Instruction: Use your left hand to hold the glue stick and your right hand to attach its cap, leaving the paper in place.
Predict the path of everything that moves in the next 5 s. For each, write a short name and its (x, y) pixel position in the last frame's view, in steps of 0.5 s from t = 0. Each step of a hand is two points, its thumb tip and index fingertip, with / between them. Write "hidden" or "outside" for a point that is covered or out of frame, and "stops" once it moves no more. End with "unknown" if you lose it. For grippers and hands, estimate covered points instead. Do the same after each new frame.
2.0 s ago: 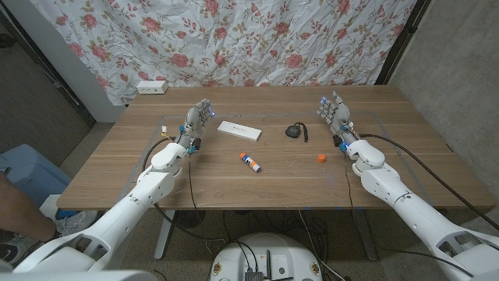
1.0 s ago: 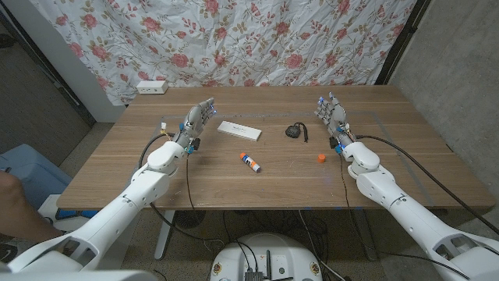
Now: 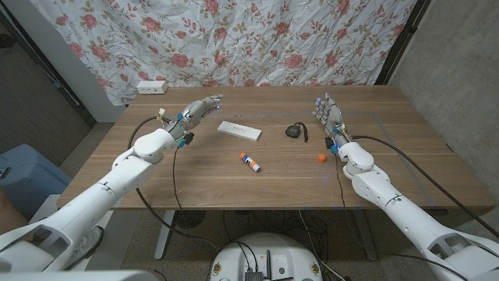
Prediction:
left robot hand: (221, 100)/(223, 96) (224, 104)/(227, 97) (227, 109)/(232, 100) (230, 118)/(237, 107) (232, 126)/(242, 115) (234, 135)/(246, 123) (234, 145)/(249, 133) (235, 153)/(252, 140) (237, 157)/(254, 144) (238, 161)/(255, 147) (238, 165)/(257, 150)
right robot hand: (326, 94)/(318, 99) (328, 93)/(320, 98) (329, 92)/(322, 97) (330, 94)/(323, 98) (331, 95)/(324, 100) (333, 96)/(325, 101) (334, 98)/(327, 102) (338, 101)/(330, 105) (339, 102)/(331, 106) (340, 104)/(333, 107) (342, 106)/(334, 109)

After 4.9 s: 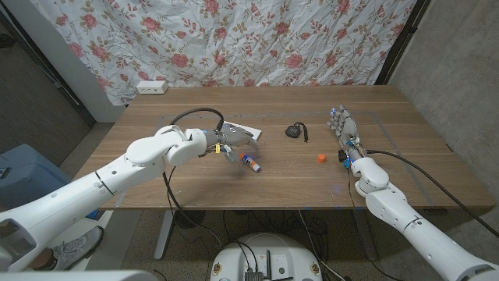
left robot hand: (238, 164)/(257, 150) (239, 167)/(258, 153) (241, 170)/(259, 157) (242, 171)/(259, 158) (244, 169)/(258, 160) (246, 168)/(257, 161) (246, 167)/(255, 160) (246, 165)/(254, 159) (245, 165)/(252, 158) stops

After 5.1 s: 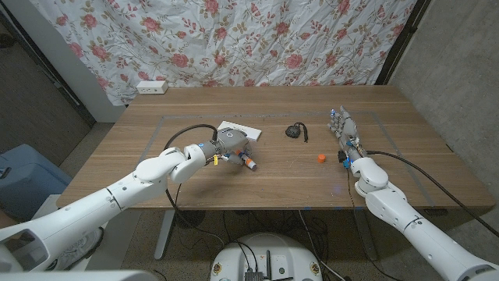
orange and white glue stick: (246, 159) (245, 153) (246, 147) (246, 142) (249, 138) (251, 137) (253, 137) (256, 137) (258, 135) stops
left robot hand: (242, 162)/(249, 155) (241, 155)/(249, 148) (241, 149)/(249, 143) (242, 144)/(250, 139) (245, 140)/(252, 135) (248, 140)/(254, 134) (250, 140)/(255, 134) (254, 139)/(258, 134) (256, 137)/(259, 132) stops
right robot hand: (342, 107)/(333, 110) (343, 105)/(334, 109) (344, 104)/(335, 107) (342, 105)/(336, 106) (340, 110)/(336, 107) (339, 116)/(337, 110) (332, 123)/(335, 114) (328, 132)/(332, 117) (325, 138)/(328, 118) (325, 142)/(324, 122) (325, 148)/(321, 128)

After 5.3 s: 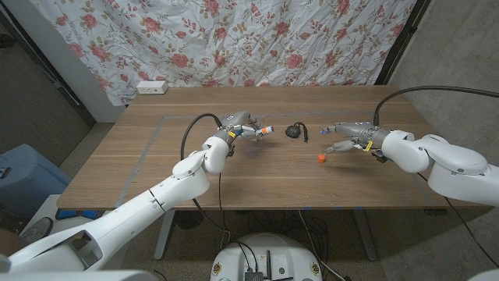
right robot hand: (324, 152)/(320, 132) (322, 159)/(318, 138) (322, 162)/(316, 143) (323, 165)/(316, 146) (324, 168)/(316, 149) (324, 169)/(316, 150) (324, 167)/(317, 150) (323, 165)/(317, 151) stops

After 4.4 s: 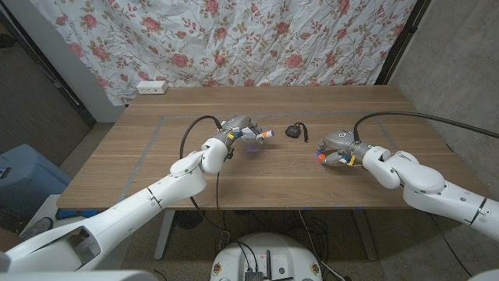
small orange cap: (321, 158) (321, 157) (320, 157) (320, 156) (321, 153) (322, 146) (322, 138) (321, 131) (320, 126) (316, 122) (312, 120)
right robot hand: (321, 162)/(319, 152) (321, 162)/(319, 152) (321, 162)/(319, 152) (321, 160)/(319, 151) (322, 157)/(320, 148) (324, 149)/(321, 141) (323, 142)/(321, 133) (323, 136)/(321, 127) (323, 130)/(320, 121) (320, 126)/(316, 118) (315, 123)/(312, 115)

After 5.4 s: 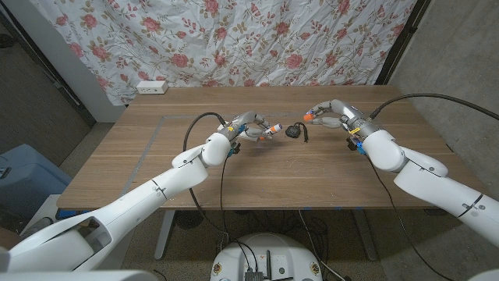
small orange cap: (308, 117) (302, 116) (298, 118) (294, 119) (292, 119) (289, 120) (286, 121) (286, 122) stops
right robot hand: (310, 121)/(308, 113) (306, 120)/(302, 112) (301, 122)/(299, 114) (298, 123)/(295, 115) (295, 123)/(293, 115) (293, 123)/(290, 116) (290, 125)/(288, 117) stops

